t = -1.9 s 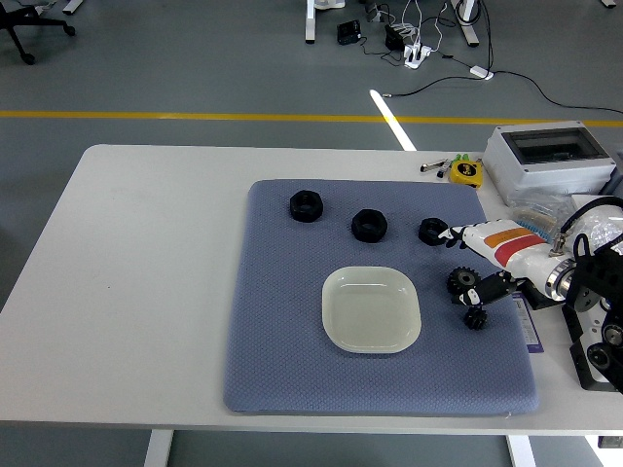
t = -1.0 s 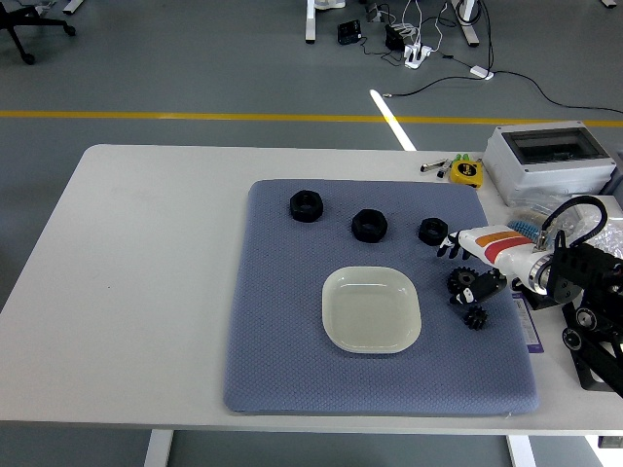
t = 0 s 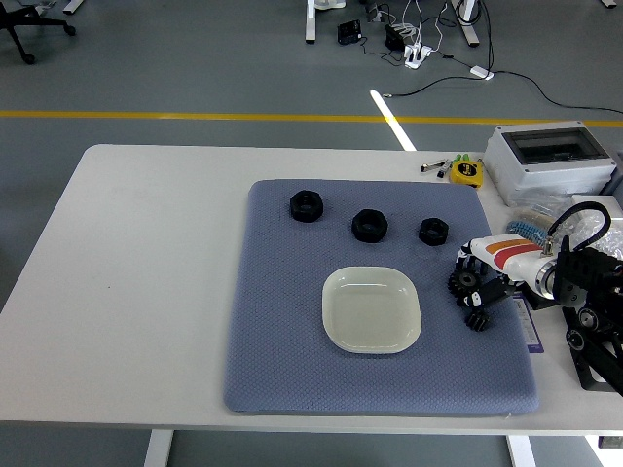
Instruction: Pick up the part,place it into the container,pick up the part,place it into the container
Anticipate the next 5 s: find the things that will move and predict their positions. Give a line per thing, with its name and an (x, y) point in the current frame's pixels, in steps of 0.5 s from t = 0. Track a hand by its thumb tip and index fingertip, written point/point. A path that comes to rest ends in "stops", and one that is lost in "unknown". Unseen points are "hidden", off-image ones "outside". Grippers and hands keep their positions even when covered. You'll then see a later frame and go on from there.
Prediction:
large black gear: (464, 283) (458, 271) (435, 256) (393, 278) (365, 319) (358, 328) stops
white five-fingered robot hand: (458, 302)/(458, 270) (450, 289)/(450, 258) (429, 275)/(425, 242) (390, 299)/(381, 264) (369, 335)/(346, 291) (387, 313)/(355, 252) (449, 288)/(433, 231) (468, 315)/(454, 263) (467, 335)/(457, 285) (473, 339)/(466, 295) (475, 334)/(473, 307)

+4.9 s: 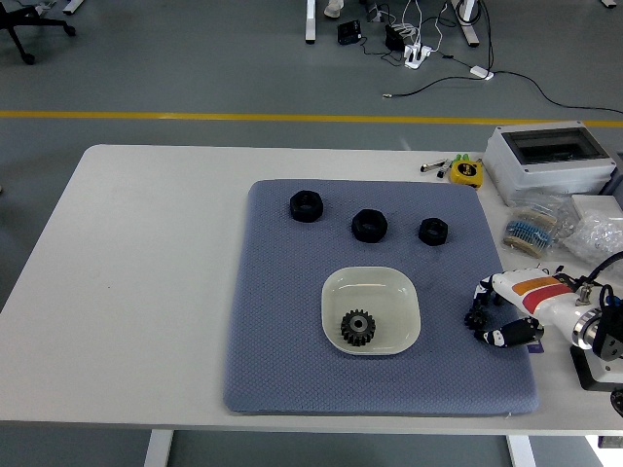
small black gear: (476, 318) (473, 316) (471, 314) (470, 311) (469, 305) (446, 290) (390, 289) (360, 309) (357, 320) stops
white five-fingered robot hand: (475, 335)/(474, 307) (473, 331)/(471, 306) (473, 326)/(470, 303) (473, 322)/(470, 300) (469, 315)/(470, 294) (444, 301)/(447, 278) (389, 301)/(388, 277) (368, 320)/(357, 297) (364, 331)/(351, 308) (366, 329)/(358, 307) (370, 322)/(363, 293)

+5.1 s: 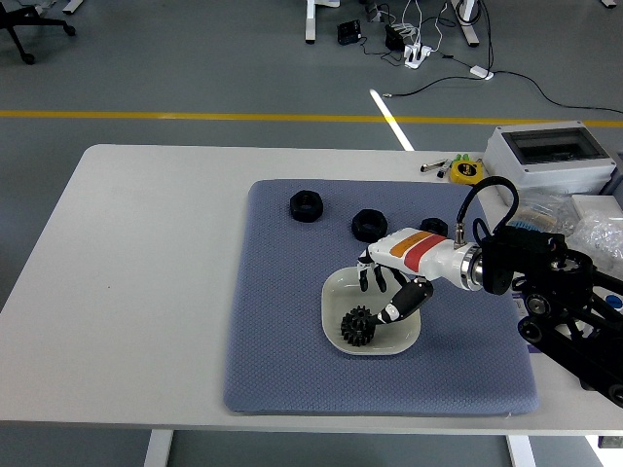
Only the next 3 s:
white five-fingered robot hand: (371, 320)/(364, 290) (389, 245)/(392, 205) (466, 172)/(469, 137) (526, 168)/(514, 155) (561, 169)/(540, 170) (558, 174)/(535, 176) (558, 175)/(533, 178)

